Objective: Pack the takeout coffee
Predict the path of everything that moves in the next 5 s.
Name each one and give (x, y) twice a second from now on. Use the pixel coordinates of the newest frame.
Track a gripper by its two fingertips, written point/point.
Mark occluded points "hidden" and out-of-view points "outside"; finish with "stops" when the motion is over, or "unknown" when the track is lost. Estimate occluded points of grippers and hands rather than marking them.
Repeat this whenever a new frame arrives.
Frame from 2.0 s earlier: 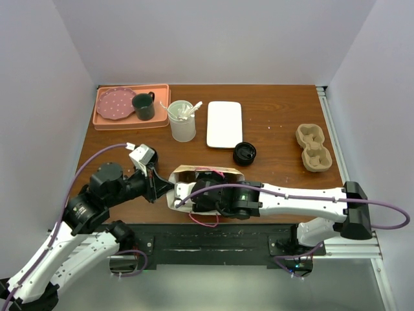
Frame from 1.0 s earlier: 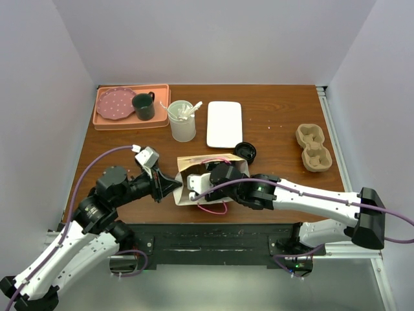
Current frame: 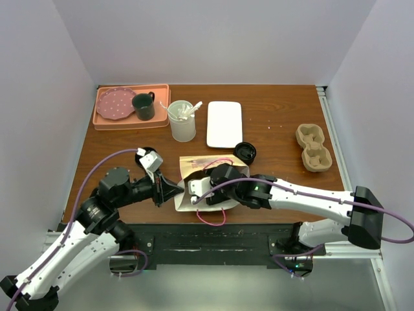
robot's left gripper: (183, 188)/(183, 188) (184, 188)/(184, 188) (184, 187)/(184, 187) (184, 187)/(184, 187) (184, 184)/(184, 184) (186, 184)/(186, 184) (187, 178)/(187, 178) (186, 180)/(186, 180) (185, 183)/(185, 183) (186, 178)/(186, 178) (187, 171)/(187, 171)
robot's right gripper: (219, 185)/(218, 167) (217, 183)/(215, 165) (215, 181)/(214, 163) (216, 181)/(215, 162) (219, 183)/(217, 161) (222, 185)/(220, 161) (222, 185)/(220, 160) (223, 186)/(222, 161) (215, 184)/(215, 158) (216, 182)/(216, 171) (216, 190)/(214, 181)

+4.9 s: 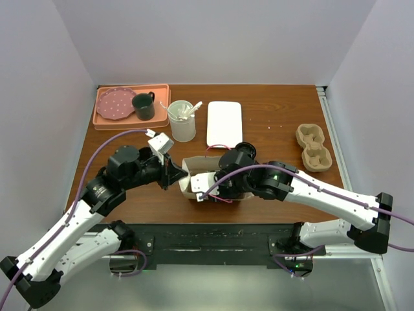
paper bag with pink handles: (215, 178) (215, 185) (215, 183) (214, 183) (214, 179) (214, 178) (214, 176) (215, 181) (215, 184) (219, 186) (222, 186)
cardboard cup carrier: (213, 182) (213, 182) (213, 181) hidden hidden (212, 179) (211, 181) (212, 181) (213, 183) (217, 188) (220, 193)
robot's left gripper: (187, 172)/(187, 172) (187, 170)/(187, 170) (186, 171)/(186, 171) (185, 172)/(185, 172) (185, 173)/(185, 173) (185, 173)/(185, 173) (185, 173)/(185, 173) (180, 162)/(191, 173) (185, 145)/(194, 161) (202, 164)/(202, 165) (206, 165)/(206, 165)
robot's right gripper: (216, 190)/(214, 180) (217, 194)/(215, 185) (216, 189)/(214, 179) (221, 189)/(219, 173) (223, 180)/(223, 171) (223, 170)/(223, 165) (221, 175)/(221, 167) (222, 188)/(220, 175) (225, 187)/(223, 175) (228, 186)/(226, 174) (227, 192)/(230, 173)

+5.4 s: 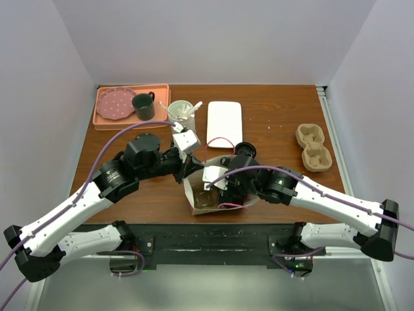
paper bag with pink handles: (220, 185) (218, 184) (217, 184) (216, 184) (216, 184) (216, 183) (215, 183) (214, 183) (213, 181) (213, 175) (213, 170)
black lidded coffee cup: (232, 192) (228, 183) (224, 177) (224, 177) (224, 176) (224, 174) (223, 172) (223, 171) (222, 170) (222, 163) (222, 157)
cardboard cup carrier: (218, 194) (215, 183) (213, 180) (213, 180) (213, 181) (212, 179) stops
robot's right gripper: (227, 195)/(230, 171) (228, 189)/(226, 168) (224, 185)/(221, 164) (221, 184)/(220, 166) (222, 179)/(221, 168) (221, 178)/(221, 163) (217, 174)/(216, 166) (216, 169)/(216, 169) (217, 168)/(217, 168) (219, 162)/(219, 162) (224, 157)/(224, 156)

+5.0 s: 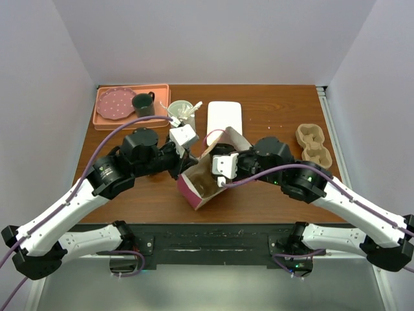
paper bag with pink handles: (213, 169) (210, 187) (208, 188) (201, 189) (195, 192) (191, 194) (192, 191) (203, 189) (207, 187) stops
black lidded coffee cup: (222, 156) (225, 136) (243, 118) (272, 136) (277, 162) (278, 173) (282, 175) stops
cardboard cup carrier: (210, 178) (212, 189) (207, 191) (196, 195) (188, 198) (185, 201) (186, 198) (197, 195) stops
robot's left gripper: (198, 161)/(198, 161) (194, 166)/(194, 166) (189, 168)/(189, 168) (180, 173)/(180, 173) (174, 177)/(174, 177) (167, 179)/(167, 179) (167, 177)/(167, 177) (182, 173)/(182, 173) (186, 172)/(186, 172) stops
robot's right gripper: (224, 156)/(224, 155) (227, 138)/(227, 137) (241, 110)/(241, 109) (264, 133)/(264, 133) (275, 154)/(275, 153) (274, 162)/(275, 161) (256, 161)/(272, 156) (275, 156)/(296, 162) (276, 163)/(299, 171) (276, 167)/(298, 175) (276, 167)/(297, 175)

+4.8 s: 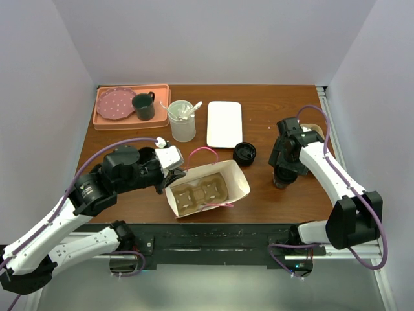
black lidded coffee cup: (284, 175) (285, 176) (285, 175) (280, 169) (276, 167) (276, 167) (276, 165) (273, 160) (268, 163) stops
robot's right gripper: (276, 166)/(297, 174) (277, 167)/(299, 175) (280, 165)/(302, 173) (281, 166)/(301, 173) (271, 157)/(290, 164) (266, 156)/(280, 161) (273, 156)/(278, 158) (275, 153)/(279, 156) (272, 159)/(275, 162) (273, 161)/(279, 168) (279, 150)/(292, 162)

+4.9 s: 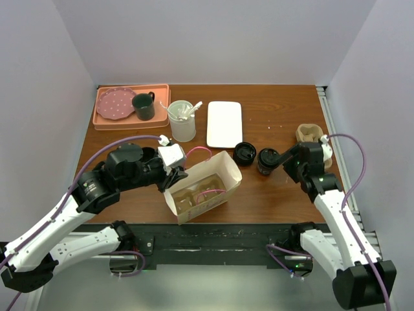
paper bag with pink handles: (202, 186) (202, 185) (201, 185) (201, 185) (201, 185) (201, 185) (199, 184) (195, 182) (195, 182) (194, 180) (200, 176)
black lidded coffee cup: (268, 161) (268, 161) (268, 161) (268, 161) (268, 161) (267, 161) (268, 153) (268, 135) (263, 106) (246, 113) (243, 122)
cardboard cup carrier: (200, 196) (200, 196) (200, 196) (200, 196) (200, 196) (200, 196) (200, 196) hidden hidden (194, 190) (201, 185)
robot's left gripper: (185, 169)/(188, 174) (187, 168)/(189, 173) (188, 167)/(190, 172) (188, 166)/(190, 171) (189, 166)/(192, 171) (190, 165)/(192, 170) (186, 153)/(192, 162) (144, 143)/(159, 147) (149, 169)/(161, 169) (158, 174)/(160, 174) (172, 155)/(172, 155)
robot's right gripper: (278, 157)/(288, 168) (272, 155)/(294, 162) (257, 155)/(279, 157) (257, 154)/(279, 155) (258, 156)/(280, 156) (260, 156)/(279, 156) (262, 156)/(280, 155) (262, 134)/(281, 133) (261, 104)/(281, 101) (252, 111)/(269, 102) (250, 132)/(263, 117)

